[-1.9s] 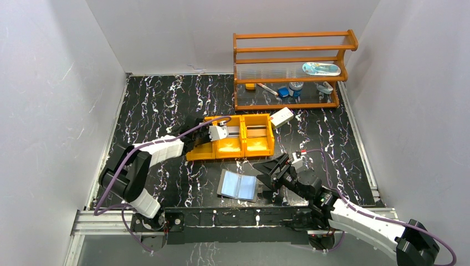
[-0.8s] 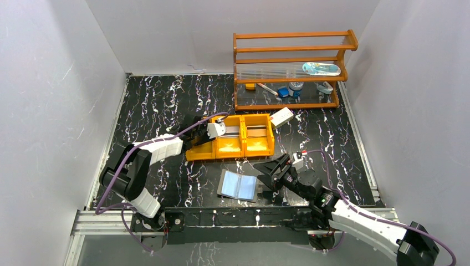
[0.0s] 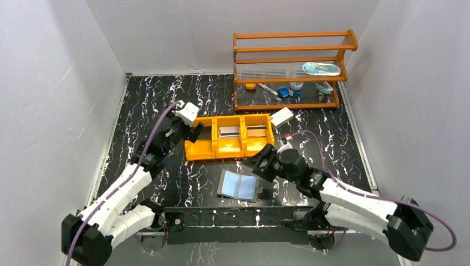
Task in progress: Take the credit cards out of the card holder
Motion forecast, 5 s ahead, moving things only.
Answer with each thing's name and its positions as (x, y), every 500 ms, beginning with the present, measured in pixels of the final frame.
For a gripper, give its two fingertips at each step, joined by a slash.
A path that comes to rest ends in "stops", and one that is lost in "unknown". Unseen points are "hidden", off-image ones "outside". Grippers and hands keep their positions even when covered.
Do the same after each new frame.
grey card holder with blue sleeves: (238, 185) (238, 185) (237, 186) (236, 186) (236, 186) (238, 186) (238, 187) (238, 187) (238, 185) (231, 185) (228, 185)
robot's left gripper: (182, 111)/(200, 123) (180, 138)/(200, 142) (184, 152)/(202, 153) (185, 155)/(203, 156) (187, 157)/(205, 158) (188, 157)/(205, 158) (188, 157)/(205, 158) (191, 158)/(208, 160) (208, 168)/(219, 169) (217, 187)/(225, 187) (219, 189)/(221, 189)
robot's right gripper: (243, 162)/(253, 170) (228, 170)/(243, 175) (224, 178)/(241, 182) (224, 180)/(237, 183) (227, 181)/(236, 183) (224, 180)/(240, 182) (226, 182)/(237, 182) (227, 174)/(245, 175) (240, 183)/(255, 185) (238, 184)/(247, 185) (233, 179)/(240, 181)

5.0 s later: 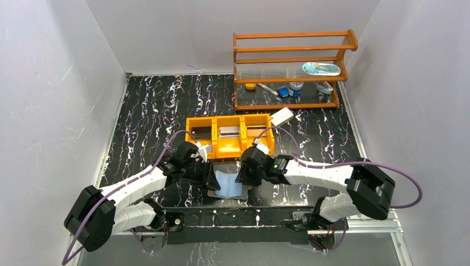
robot's left gripper: (218, 189)/(221, 189) (220, 188)/(220, 188) (219, 188)/(221, 188) (209, 174)/(219, 174) (207, 173)/(218, 173) (194, 170)/(209, 168) (184, 167)/(203, 164) (175, 150)/(197, 149) (155, 119)/(178, 114) (131, 116)/(151, 103) (127, 117)/(149, 105)
robot's right gripper: (236, 180)/(242, 182) (231, 182)/(235, 184) (236, 181)/(239, 182) (243, 168)/(251, 169) (238, 179)/(244, 180) (223, 174)/(227, 175) (220, 177)/(227, 177) (227, 146)/(244, 144) (265, 106)/(288, 107) (282, 86)/(307, 88) (279, 99)/(303, 102)

